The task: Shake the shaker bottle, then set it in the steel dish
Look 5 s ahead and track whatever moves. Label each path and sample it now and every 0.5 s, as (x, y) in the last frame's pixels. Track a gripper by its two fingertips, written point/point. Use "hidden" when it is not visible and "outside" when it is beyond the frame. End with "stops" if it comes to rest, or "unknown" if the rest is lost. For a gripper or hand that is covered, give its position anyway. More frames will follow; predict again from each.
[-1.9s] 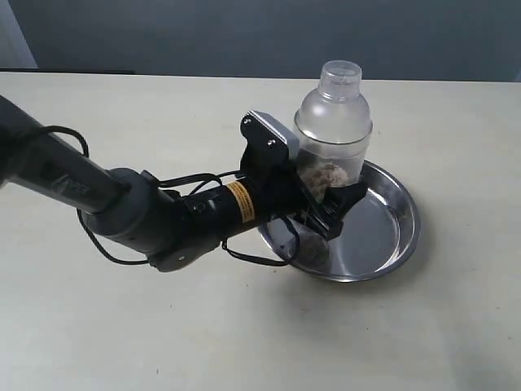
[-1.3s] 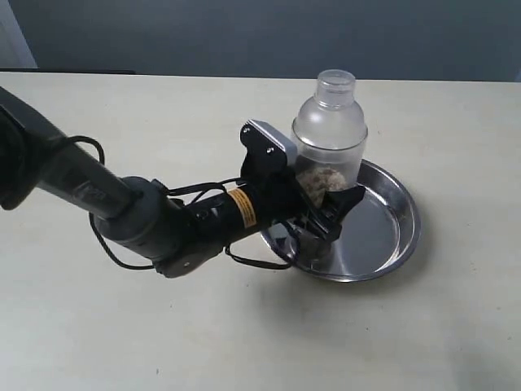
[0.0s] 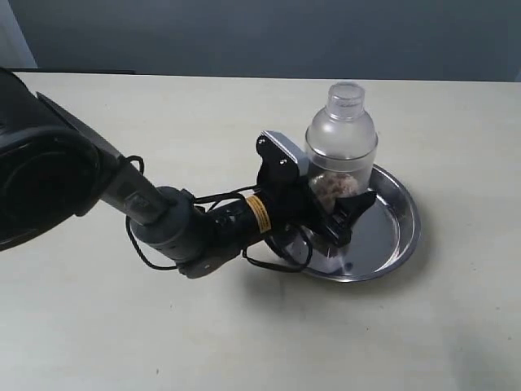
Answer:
clear plastic shaker bottle: (339, 156) (350, 168) (349, 167) (349, 166) stops
robot's left gripper: (335, 161)/(377, 194) (342, 166)/(382, 206) (341, 157)/(383, 198) (341, 153)/(385, 192) (339, 157)/(384, 195) (341, 156)/(386, 195) (337, 156)/(382, 192) (339, 153)/(384, 191) (339, 153)/(384, 191) (341, 153)/(386, 193) (330, 150)/(376, 187)

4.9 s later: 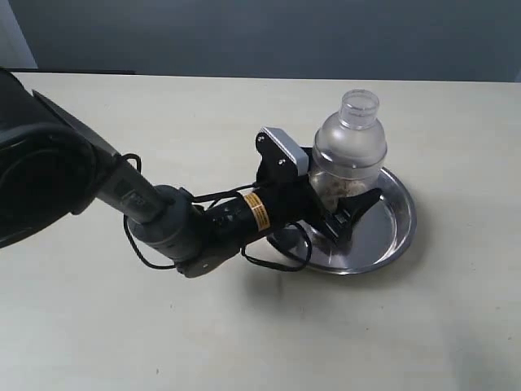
robot's left gripper: (335, 151)/(380, 191) (319, 149)/(365, 187) (279, 138)/(326, 180) (235, 97)/(262, 128) (86, 65)/(86, 65) outside outside outside outside outside outside

